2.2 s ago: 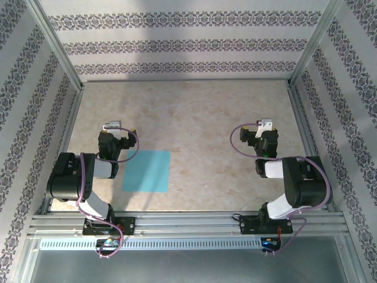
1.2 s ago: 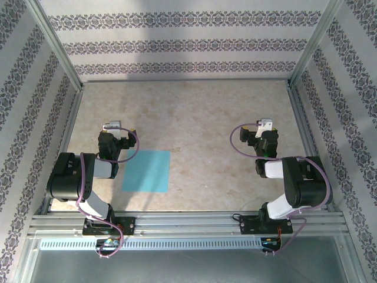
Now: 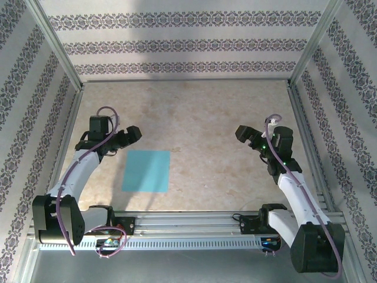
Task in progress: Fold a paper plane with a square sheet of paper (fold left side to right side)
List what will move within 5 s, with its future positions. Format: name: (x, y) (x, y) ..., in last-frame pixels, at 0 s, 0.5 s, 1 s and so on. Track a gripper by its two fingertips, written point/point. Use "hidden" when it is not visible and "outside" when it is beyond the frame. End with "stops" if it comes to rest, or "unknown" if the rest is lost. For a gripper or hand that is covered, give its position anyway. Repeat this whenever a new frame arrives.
light blue paper sheet: (147, 171) (147, 171) (153, 168) (167, 158) (179, 148) stops
robot's left gripper: (125, 141)/(139, 134) (152, 163)/(158, 161) (157, 167)/(162, 165) (175, 155)/(179, 153) (185, 144)/(190, 142) (183, 140)/(190, 137) (168, 150)/(171, 148) (167, 158)/(169, 157) (168, 158)/(170, 157) stops
robot's right gripper: (238, 128)/(252, 134) (227, 129)/(241, 135) (227, 129)/(241, 135) (227, 129)/(242, 135) (228, 130)/(243, 136) (220, 127)/(234, 131) (188, 133)/(206, 130) (183, 137)/(201, 132) (183, 139)/(200, 134) (179, 145)/(194, 141) (179, 149)/(187, 148)

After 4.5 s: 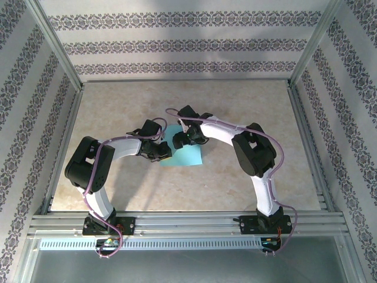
light blue paper sheet: (180, 146) (179, 146) (184, 135) (188, 129) (187, 128) (181, 134) (182, 137) (180, 154) (180, 156) (181, 155) (183, 155)
robot's left gripper: (169, 157)/(171, 157) (169, 157)/(172, 156) (156, 144)/(162, 141) (161, 132)/(166, 130) (163, 126)/(167, 128) (169, 127)/(169, 127) (170, 131)/(170, 131) (169, 149)/(169, 149) (167, 149)/(168, 149) (167, 150)/(171, 148) (175, 145)/(181, 143)
robot's right gripper: (179, 145)/(193, 141) (179, 149)/(187, 148) (183, 139)/(189, 140) (190, 128)/(193, 128) (187, 136)/(188, 135) (184, 137)/(186, 136) (192, 131)/(198, 130) (199, 141)/(204, 142) (198, 153)/(198, 153) stops

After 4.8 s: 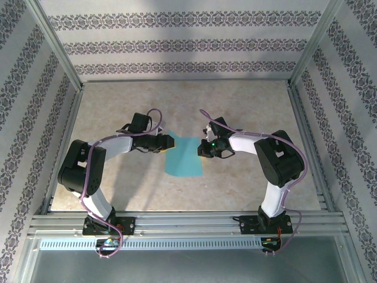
robot's left gripper: (171, 148)/(176, 146) (181, 148)/(188, 145) (184, 147)/(188, 146) (185, 148)/(186, 148) (185, 148)/(186, 148) (184, 148)/(186, 147) (176, 144)/(182, 143) (177, 153)/(185, 152) stops
robot's right gripper: (198, 155)/(199, 155) (197, 154)/(197, 154) (197, 154)/(197, 154) (201, 147)/(205, 149) (193, 148)/(197, 152) (193, 152)/(193, 152) (196, 152)/(196, 153) (196, 153)/(196, 153) (195, 153)/(197, 154) (205, 145)/(209, 147) (209, 145)/(214, 147)

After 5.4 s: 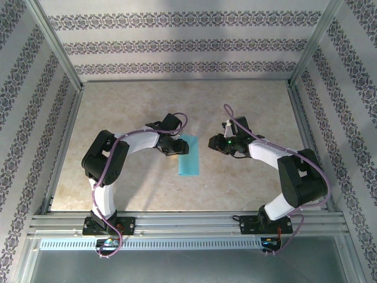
robot's left gripper: (178, 154)/(186, 154) (178, 154)/(186, 154) (178, 155)/(186, 154) (178, 154)/(186, 154) (178, 154)/(186, 154) (178, 154)/(186, 154) (178, 155)/(186, 154) (178, 155)/(186, 154) (178, 154)/(186, 154) (170, 151)/(180, 151) (185, 154)/(187, 154)
robot's right gripper: (209, 145)/(213, 147) (209, 145)/(213, 147) (207, 147)/(211, 149) (205, 148)/(209, 150) (203, 150)/(206, 152) (203, 150)/(206, 152) (200, 153)/(200, 153) (194, 157)/(194, 157) stops

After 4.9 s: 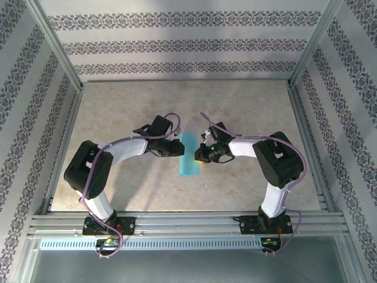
robot's left gripper: (181, 153)/(184, 153) (184, 158)/(186, 157) (181, 159)/(182, 159) (172, 159)/(172, 158) (184, 157)/(184, 157) (184, 160)/(184, 160) (184, 160)/(184, 160) (184, 160)/(185, 160) (184, 160)/(185, 160) (180, 169)/(180, 169) (180, 174)/(180, 174)
robot's right gripper: (195, 160)/(195, 160) (195, 160)/(195, 160) (194, 160)/(194, 160) (193, 160)/(194, 160) (193, 160)/(194, 160) (193, 159)/(194, 159) (192, 154)/(192, 155) (185, 150)/(185, 150) (187, 151)/(187, 151) stops

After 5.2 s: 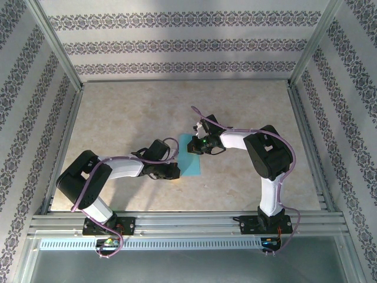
robot's left gripper: (179, 177)/(180, 177) (179, 167)/(180, 167) (182, 161)/(183, 161) (184, 163)/(184, 163) (184, 164)/(185, 164) (185, 164)/(185, 164) (186, 160)/(187, 160) (186, 159)/(186, 159) (184, 157)/(185, 157) (181, 149)/(182, 149) (179, 139)/(179, 139)
robot's right gripper: (189, 151)/(189, 151) (189, 151)/(189, 151) (189, 150)/(189, 151) (188, 150)/(189, 150) (194, 145)/(195, 145) (192, 167)/(192, 167) stops

